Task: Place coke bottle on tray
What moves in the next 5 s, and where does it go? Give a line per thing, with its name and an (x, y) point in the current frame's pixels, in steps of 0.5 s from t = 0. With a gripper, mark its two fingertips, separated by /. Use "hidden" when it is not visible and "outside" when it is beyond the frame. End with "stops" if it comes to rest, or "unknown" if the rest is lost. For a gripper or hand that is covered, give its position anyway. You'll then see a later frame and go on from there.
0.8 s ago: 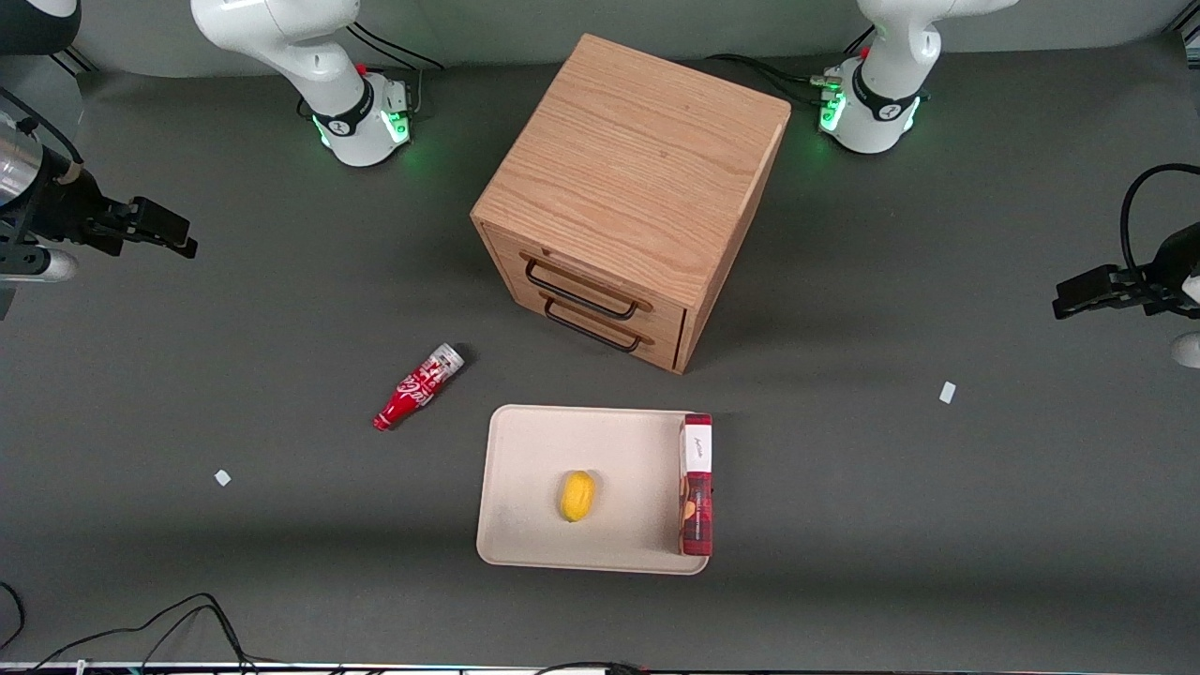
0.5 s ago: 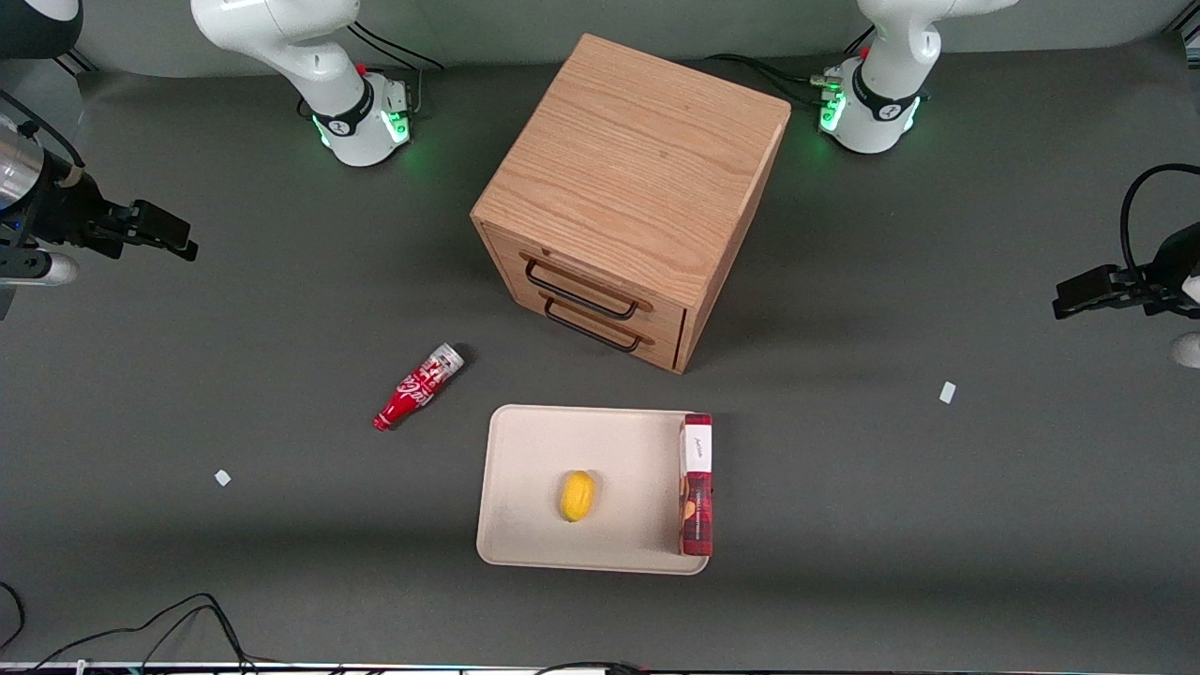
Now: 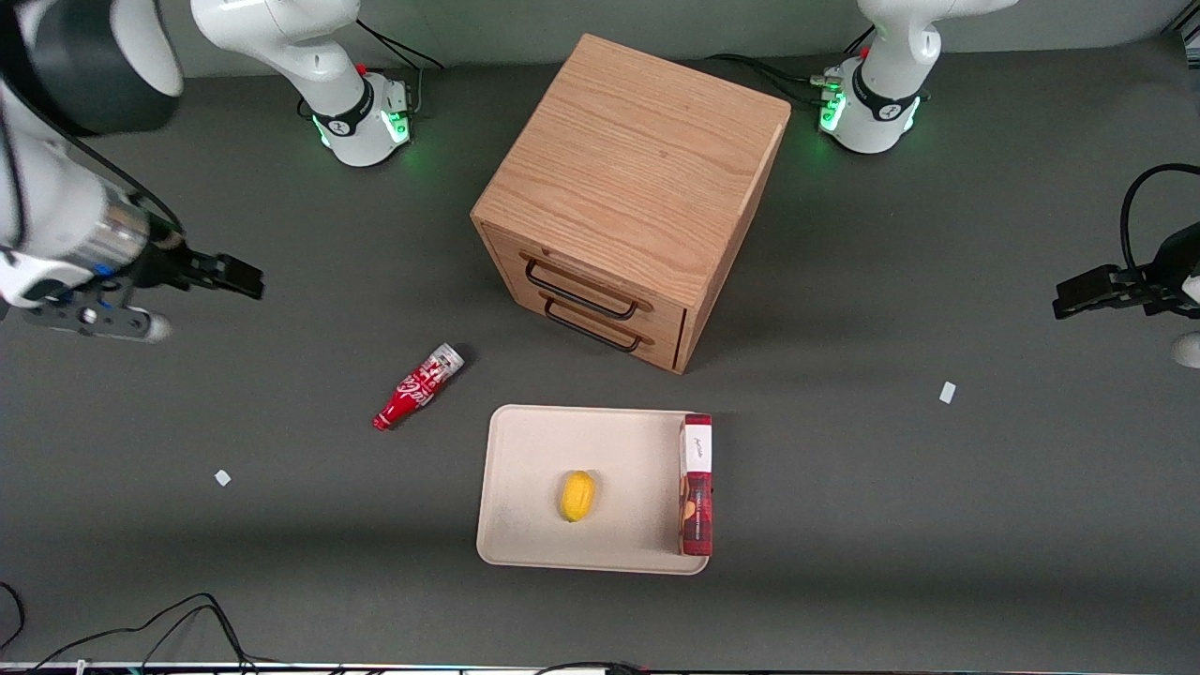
red coke bottle: (420, 386) (420, 386) (420, 386) (420, 386) (420, 386) (420, 388) (415, 394) (381, 394) (408, 426) (455, 470) (493, 499)
gripper: (193, 284)/(258, 292) (305, 352)/(354, 380) (379, 371)/(416, 403) (389, 369)/(423, 401) (401, 369)/(432, 398) (407, 376)/(435, 401) (411, 385)/(431, 403) (370, 388)/(398, 402) (361, 420)/(395, 424) (452, 473)/(485, 467) (479, 503)/(510, 499)

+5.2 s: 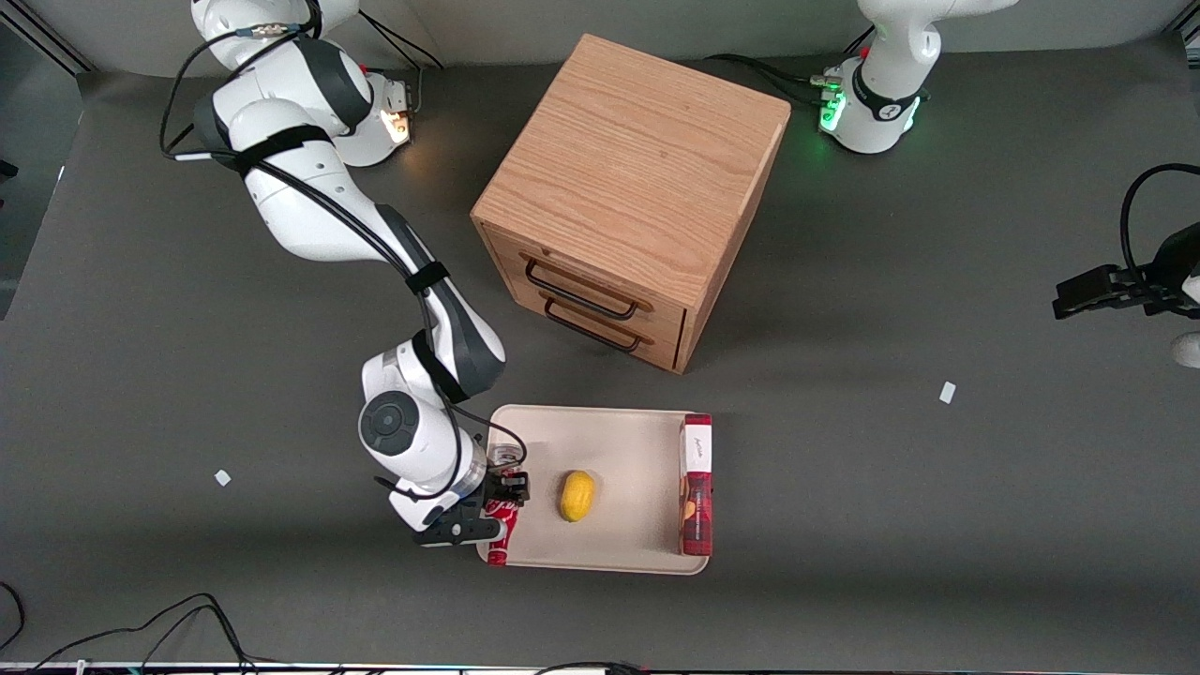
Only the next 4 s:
gripper: (491, 504)/(521, 501) (501, 505)/(530, 503) (497, 510)/(537, 507) (491, 513)/(541, 509) (445, 502)/(496, 500) (355, 429)/(407, 430) (271, 333)/(329, 335) (195, 278)/(259, 277) unknown

